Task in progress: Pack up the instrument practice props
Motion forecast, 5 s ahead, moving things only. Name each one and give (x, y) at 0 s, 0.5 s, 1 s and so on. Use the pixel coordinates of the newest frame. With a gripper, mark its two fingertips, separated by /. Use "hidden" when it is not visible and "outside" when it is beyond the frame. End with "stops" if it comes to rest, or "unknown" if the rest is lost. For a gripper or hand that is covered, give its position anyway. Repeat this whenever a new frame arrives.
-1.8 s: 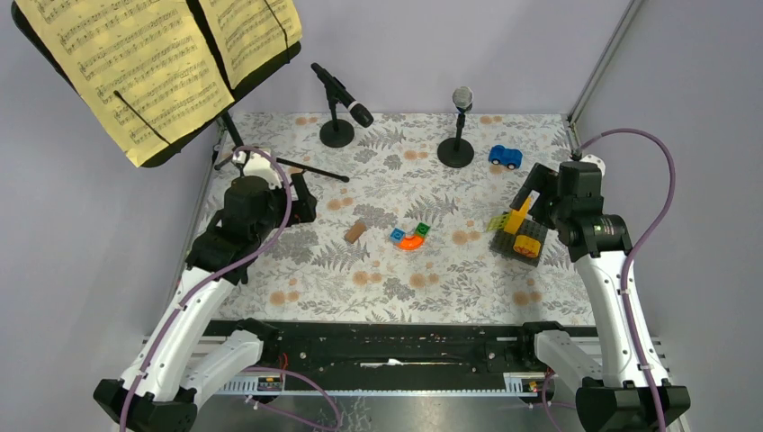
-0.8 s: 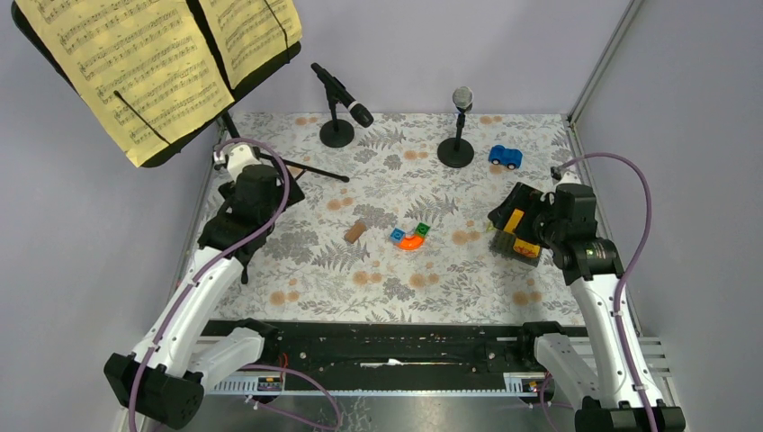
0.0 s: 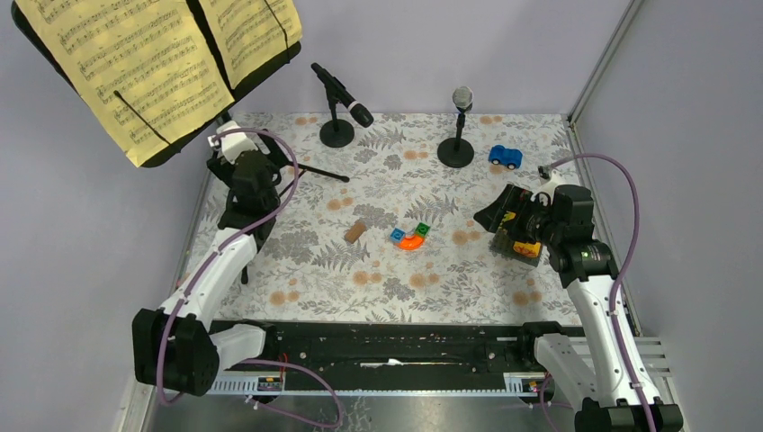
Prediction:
black tripod music stand: (180, 138) (180, 137) (186, 134) (215, 130) (284, 127) (335, 126) (366, 126) (374, 125) stops
yellow sheet music page: (129, 72) (130, 69) (139, 66) (162, 63) (215, 63) (273, 63) (313, 62) (326, 66) stops
yellow sheet music page: (250, 37) (250, 36) (254, 34) (277, 34) (349, 45) (411, 49) (446, 48) (454, 47) stops
robot's left gripper: (235, 163)/(268, 144) (231, 142)/(260, 129) (236, 134)/(247, 130) (250, 127)/(256, 126) (315, 141)/(321, 141) (360, 150)/(367, 151) (387, 141)/(395, 143) (370, 151)/(400, 155) (346, 187)/(378, 191) (311, 187)/(343, 192) (282, 125)/(317, 127)
robot's right gripper: (476, 215)/(502, 223) (473, 217)/(500, 224) (472, 218)/(497, 225) (472, 218)/(497, 223) (470, 217)/(494, 222) (470, 218)/(492, 223) (471, 218)/(494, 224) (472, 214)/(497, 219) (477, 195)/(502, 197) (438, 165)/(451, 156) (390, 114)/(405, 108)

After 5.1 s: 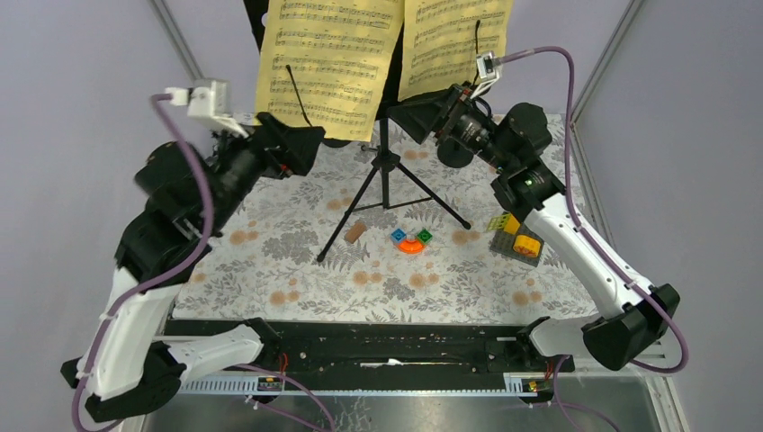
yellow sheet music page: (327, 68) (327, 68) (323, 68) (324, 68) (320, 67) (332, 69) (351, 68) (404, 136) (433, 200) (404, 246) (355, 268)
robot's left gripper: (290, 126)/(325, 126) (302, 122)/(333, 117) (296, 116)/(328, 111) (294, 113)/(326, 107) (296, 104)/(322, 98) (309, 99)/(309, 99) (308, 102)/(308, 102) (309, 103)/(310, 103) (297, 110)/(329, 107) (283, 127)/(325, 126) (249, 138)/(288, 137)
robot's right gripper: (388, 109)/(403, 104) (383, 91)/(397, 89) (362, 79)/(371, 77) (357, 68)/(360, 67) (356, 66)/(356, 66) (360, 73)/(360, 73) (392, 78)/(392, 78) (466, 137)/(466, 137) (457, 215)/(457, 215) (413, 244)/(413, 244) (343, 271)/(343, 271)

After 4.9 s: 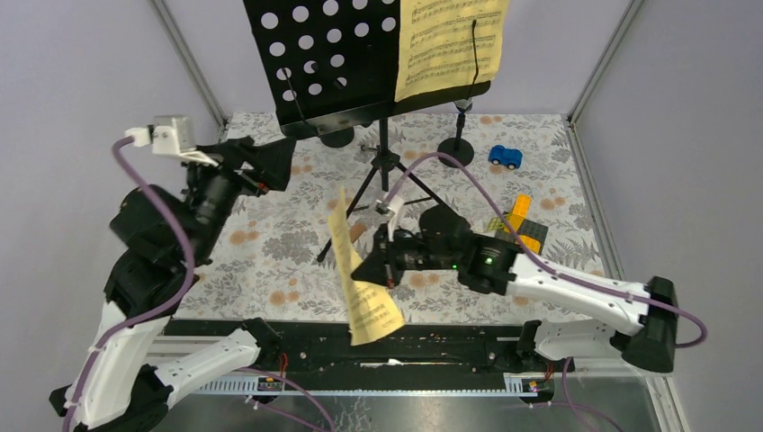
yellow sheet music page: (361, 271) (304, 246) (259, 224) (263, 225) (268, 226) stops
robot's left gripper: (255, 136)/(294, 136) (214, 146)/(252, 144) (210, 154)/(248, 151) (215, 161)/(255, 157) (189, 122)/(238, 126) (285, 118)/(327, 145) (372, 101)/(414, 125) (378, 73)/(422, 90) (371, 35)/(412, 47) (400, 36)/(432, 47) (421, 41)/(430, 44)
robot's right gripper: (352, 274)/(352, 274) (286, 238)/(286, 238) (274, 227)/(274, 227) (288, 225)/(305, 224) (300, 224)/(320, 213) (339, 247)/(359, 225) (411, 189)/(440, 171) (472, 118)/(506, 109) (476, 86)/(505, 80) (484, 85)/(510, 78) (476, 84)/(501, 79)

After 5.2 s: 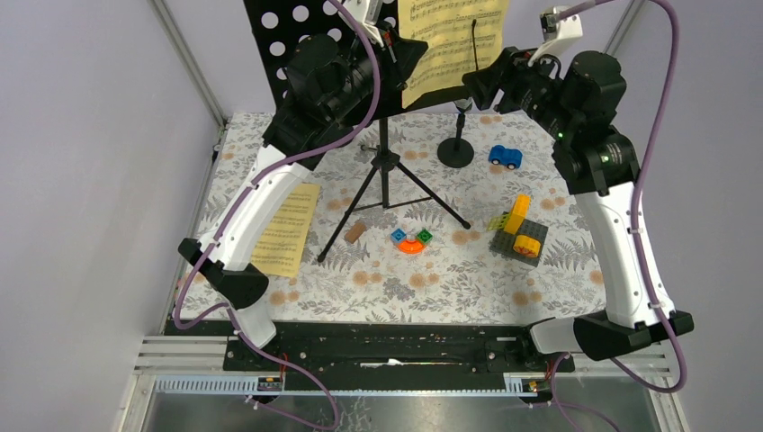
yellow sheet music page: (452, 49) (452, 50) (447, 54) (430, 53) (366, 64) (282, 103) (267, 160) (273, 187) (280, 193) (299, 180) (292, 199)
robot's left gripper: (426, 42)/(426, 42) (426, 42)/(426, 42) (426, 47)/(426, 47) (408, 42)/(408, 42) (348, 60)/(348, 60) (263, 122)/(263, 122) (270, 215)/(270, 215) (278, 222)/(278, 222) (287, 215)/(287, 215) (290, 183)/(290, 183) (270, 199)/(270, 199)
robot's right gripper: (464, 75)/(488, 71) (465, 57)/(481, 53) (469, 52)/(470, 52) (472, 52)/(472, 52) (474, 53)/(474, 53) (476, 81)/(494, 76) (492, 108)/(513, 102) (490, 133)/(511, 127) (482, 142)/(504, 135) (472, 148)/(494, 140) (464, 147)/(484, 139)

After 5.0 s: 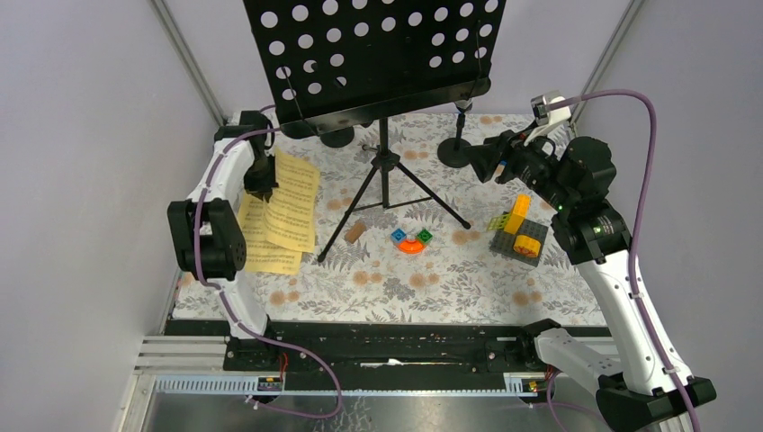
robot's left gripper: (268, 201)/(268, 201) (237, 208)/(266, 210) (232, 180)/(268, 171) (300, 176)/(321, 171) (316, 149)/(332, 158) (348, 127)/(360, 149) (381, 126)/(384, 149) (394, 135)/(396, 147) (396, 137)/(397, 142) (404, 146)/(407, 150) (402, 150)/(404, 154)
robot's right gripper: (463, 148)/(484, 139) (462, 151)/(483, 143) (461, 174)/(484, 169) (464, 184)/(488, 180) (464, 187)/(488, 183) (464, 187)/(488, 183) (465, 192)/(490, 188) (469, 195)/(494, 192) (468, 199)/(491, 196) (443, 193)/(453, 204) (412, 176)/(417, 189)

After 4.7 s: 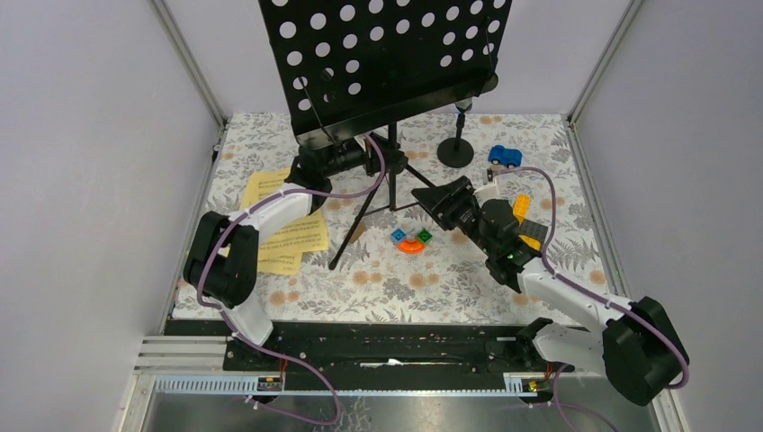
robot's right gripper: (414, 189)/(422, 200) (406, 168)/(410, 182) (395, 160)/(397, 171) (392, 161)/(393, 168) (386, 164)/(392, 166) (388, 169)/(397, 167) (405, 169)/(427, 168) (408, 158)/(420, 168) (398, 154)/(404, 165) (393, 160)/(398, 169) (392, 160)/(395, 167)

